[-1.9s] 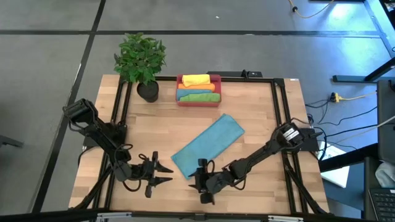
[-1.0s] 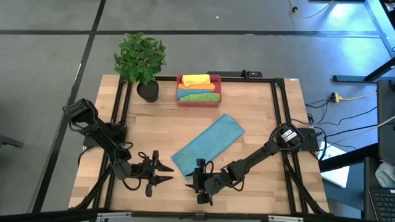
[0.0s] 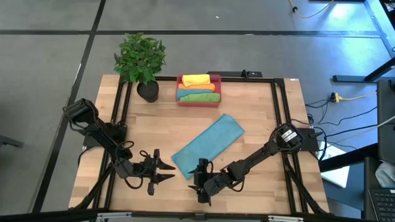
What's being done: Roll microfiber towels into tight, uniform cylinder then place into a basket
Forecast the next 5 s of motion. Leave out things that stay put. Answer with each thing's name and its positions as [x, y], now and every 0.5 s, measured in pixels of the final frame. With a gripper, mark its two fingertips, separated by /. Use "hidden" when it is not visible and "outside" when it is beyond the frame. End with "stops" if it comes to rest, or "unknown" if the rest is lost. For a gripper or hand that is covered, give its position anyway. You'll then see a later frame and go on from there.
robot's right gripper: [189, 186]/[189, 174] [189, 186]/[189, 174] [190, 189]/[189, 177] [194, 187]/[192, 175] [192, 183]/[191, 172] [190, 183]/[189, 171] [189, 182]/[188, 170] [189, 181]/[188, 169] [187, 175]/[187, 164] stops

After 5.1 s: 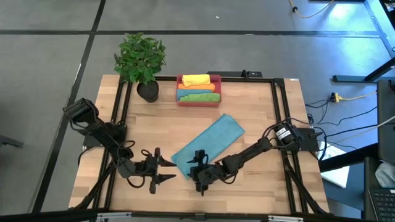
robot's right gripper: [188, 174]/[188, 163] [190, 185]/[188, 173] [190, 186]/[188, 176] [190, 180]/[189, 180] [189, 174]/[189, 174] stops

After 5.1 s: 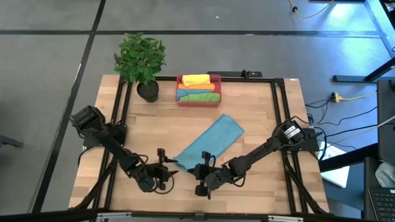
light blue microfiber towel: [209, 146] [209, 146] [209, 147] [202, 159] [199, 160] [199, 157] [199, 153] [199, 150] stops
robot's left gripper: [179, 162]/[179, 171] [181, 158]/[180, 170] [179, 160]/[178, 164] [179, 184]/[179, 184] [179, 186]/[179, 186] [187, 155]/[187, 155] [193, 140]/[193, 140] [195, 132]/[195, 133] [192, 131]/[191, 136] [189, 162]/[187, 167] [185, 159]/[182, 165]
robot's right gripper: [188, 171]/[188, 171] [188, 173]/[188, 172] [187, 173]/[188, 173] [199, 195]/[199, 195] [207, 190]/[207, 190] [212, 161]/[212, 160] [214, 146]/[214, 146] [215, 140]/[216, 139] [219, 136]/[223, 131] [205, 173]/[206, 165] [206, 176]/[206, 169]

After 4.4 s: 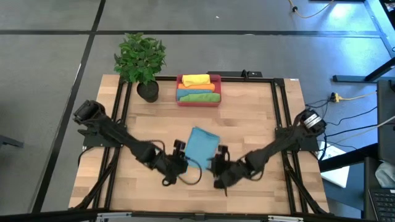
light blue microfiber towel: [201, 149] [201, 149] [201, 149] [199, 151] [195, 156] [191, 160] [188, 161] [185, 162] stops
robot's left gripper: [190, 158]/[189, 163] [185, 161]/[183, 167] [185, 155]/[181, 162] [185, 153]/[181, 159] [184, 155]/[182, 157] [175, 176]/[175, 176] [172, 184]/[172, 184] [167, 179]/[167, 179] [169, 169]/[168, 170] [168, 165]/[167, 168] [176, 162]/[176, 166]
robot's right gripper: [207, 166]/[208, 158] [206, 177]/[206, 170] [206, 176]/[205, 166] [206, 172]/[206, 163] [207, 170]/[206, 165] [205, 178]/[205, 178] [199, 186]/[199, 186] [196, 180]/[196, 180] [197, 170]/[197, 170] stops

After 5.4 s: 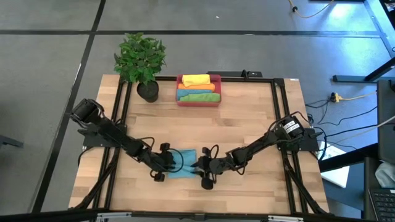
robot's left gripper: [174, 165]/[174, 168] [174, 165]/[173, 168] [174, 165]/[173, 168] [174, 165]/[173, 169] [174, 168]/[173, 172] [171, 166]/[170, 170] [171, 171]/[170, 175] [177, 166]/[177, 170] [181, 155]/[180, 159] [180, 163]/[178, 167] [177, 160]/[176, 169]
robot's right gripper: [191, 173]/[191, 167] [193, 186]/[190, 176] [195, 180]/[192, 171] [194, 172]/[190, 162] [193, 165]/[192, 164] [194, 169]/[194, 168] [195, 164]/[195, 164] [195, 161]/[195, 160] stops

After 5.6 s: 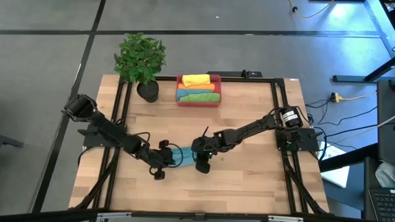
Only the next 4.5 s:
light blue microfiber towel: [182, 157] [183, 158] [177, 155] [172, 158] [168, 163] [167, 164] [167, 167] stops
robot's left gripper: [176, 164]/[176, 164] [176, 165]/[176, 165] [170, 162]/[170, 162] [167, 164]/[167, 164] [161, 170]/[161, 170] [159, 171]/[159, 171] [158, 173]/[158, 173] [158, 168]/[158, 168] stops
robot's right gripper: [195, 161]/[195, 159] [194, 163]/[195, 157] [191, 168]/[190, 160] [180, 164]/[179, 157] [177, 150]/[177, 145] [171, 154]/[171, 154] [177, 158]/[177, 158] [182, 167]/[181, 166] [183, 157]/[183, 152] [174, 180]/[171, 172]

